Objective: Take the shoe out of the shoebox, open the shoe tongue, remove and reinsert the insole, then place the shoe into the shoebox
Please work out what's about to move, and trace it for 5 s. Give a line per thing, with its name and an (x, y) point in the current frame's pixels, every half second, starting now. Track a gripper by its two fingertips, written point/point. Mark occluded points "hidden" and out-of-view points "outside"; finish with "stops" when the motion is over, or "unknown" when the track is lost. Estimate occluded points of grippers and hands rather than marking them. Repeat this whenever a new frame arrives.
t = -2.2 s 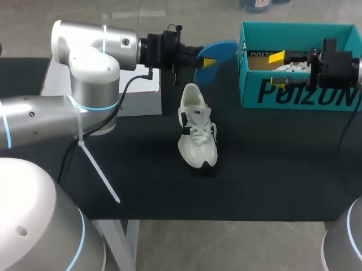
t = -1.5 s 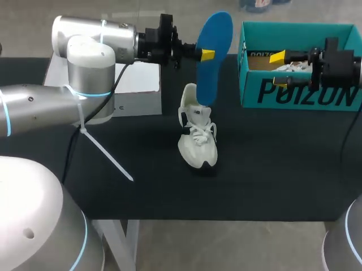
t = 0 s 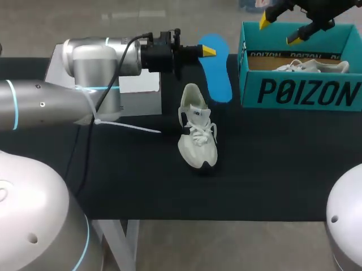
blue and black insole: (217, 69) (219, 72) (228, 73) (229, 65) (229, 63) (231, 64) (231, 65) (231, 65) (230, 63) (229, 58) (228, 53)
robot's left gripper: (215, 55)/(215, 54) (216, 57)/(216, 56) (226, 57)/(226, 56) (224, 48)/(224, 47) (226, 48)/(226, 47) (228, 50)/(228, 49) (227, 50)/(227, 49) (227, 50)/(227, 49) (227, 50)/(227, 49) (227, 44)/(227, 43) (228, 46)/(228, 45)
robot's right gripper: (260, 28)/(285, 41) (262, 34)/(291, 44) (244, 24)/(278, 31) (229, 26)/(264, 26) (222, 26)/(257, 24) (215, 34)/(248, 29) (214, 35)/(248, 30) (213, 35)/(247, 31) (230, 25)/(262, 28) (247, 27)/(271, 37) (256, 24)/(275, 37)

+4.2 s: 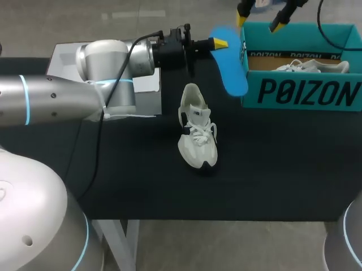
blue and black insole: (230, 62) (228, 56) (227, 51) (224, 45) (225, 40) (226, 39) (227, 41) (228, 43) (229, 44) (231, 43) (232, 42)
robot's left gripper: (227, 47)/(227, 45) (227, 44)/(227, 44) (229, 44)/(229, 44) (225, 43)/(225, 44) (226, 43)/(226, 44) (226, 44)/(226, 45) (226, 42)/(225, 44) (228, 41)/(228, 43) (231, 44)/(231, 46) (233, 43)/(233, 44) (234, 41)/(234, 43)
robot's right gripper: (239, 26)/(268, 31) (251, 25)/(272, 36) (256, 27)/(274, 39) (257, 28)/(275, 41) (259, 23)/(274, 42) (264, 16)/(275, 42) (269, 15)/(274, 47) (268, 15)/(269, 47) (259, 19)/(258, 50) (246, 31)/(246, 45) (240, 38)/(240, 43)

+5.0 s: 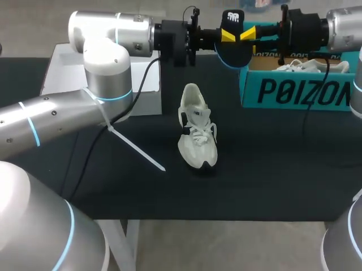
blue and black insole: (232, 42) (232, 41) (236, 40) (241, 39) (244, 37) (243, 40) (245, 35) (247, 37) (244, 36) (236, 34) (229, 35)
robot's left gripper: (234, 41)/(234, 43) (234, 40)/(233, 42) (233, 37)/(229, 52) (211, 40)/(201, 69) (178, 65)/(163, 91) (145, 67)/(133, 94) (144, 69)/(132, 96) (133, 66)/(118, 89) (124, 65)/(109, 88) stops
robot's right gripper: (240, 38)/(240, 43) (239, 41)/(239, 43) (240, 40)/(240, 42) (248, 38)/(248, 40) (251, 38)/(251, 39) (248, 41)/(249, 42) (251, 37)/(251, 38) (253, 39)/(254, 41) (251, 39)/(252, 40) (242, 34)/(243, 35) (240, 35)/(241, 36)

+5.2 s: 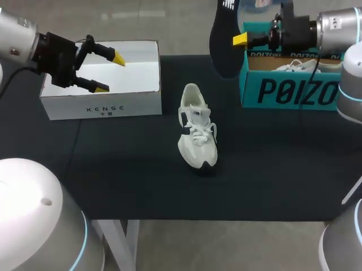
blue and black insole: (227, 36) (214, 29) (211, 34) (200, 43) (192, 49) (190, 48) (189, 53) (188, 62) (189, 74) (192, 80) (191, 88)
robot's right gripper: (233, 41)/(234, 42) (220, 35)/(221, 36) (216, 40)/(217, 40) (201, 48)/(202, 48) (196, 59)/(197, 59) (195, 58)/(196, 57) (193, 66)/(194, 66) (192, 74)/(193, 74) (193, 85)/(194, 85) (196, 92)/(197, 92) (195, 100)/(196, 100)

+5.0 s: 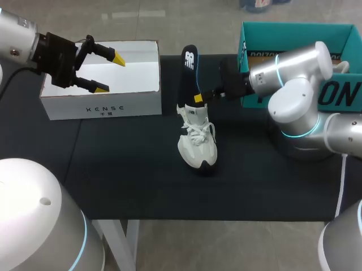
blue and black insole: (191, 88) (193, 87) (193, 98) (193, 103) (193, 109) (193, 114) (194, 119) (194, 123) (194, 127) stops
robot's right gripper: (195, 100)/(196, 100) (195, 89)/(199, 88) (195, 105)/(196, 105) (197, 90)/(199, 89) (193, 107)/(194, 107) (193, 89)/(196, 88) (190, 104)/(191, 103) (192, 93)/(192, 93) (191, 106)/(192, 106) (188, 99)/(195, 98) (186, 87)/(199, 87)

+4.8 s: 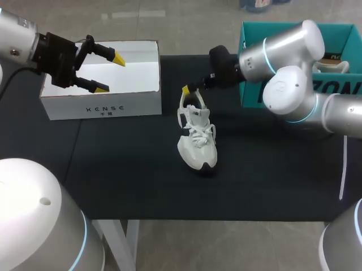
robot's right gripper: (184, 91)/(197, 89) (192, 90)/(198, 90) (196, 86)/(196, 86) (190, 99)/(190, 99) (187, 113)/(187, 113) (189, 107)/(189, 107) (191, 117)/(191, 117) (191, 111)/(191, 111) (194, 115)/(194, 115) (189, 118)/(204, 116) (182, 116)/(208, 113)

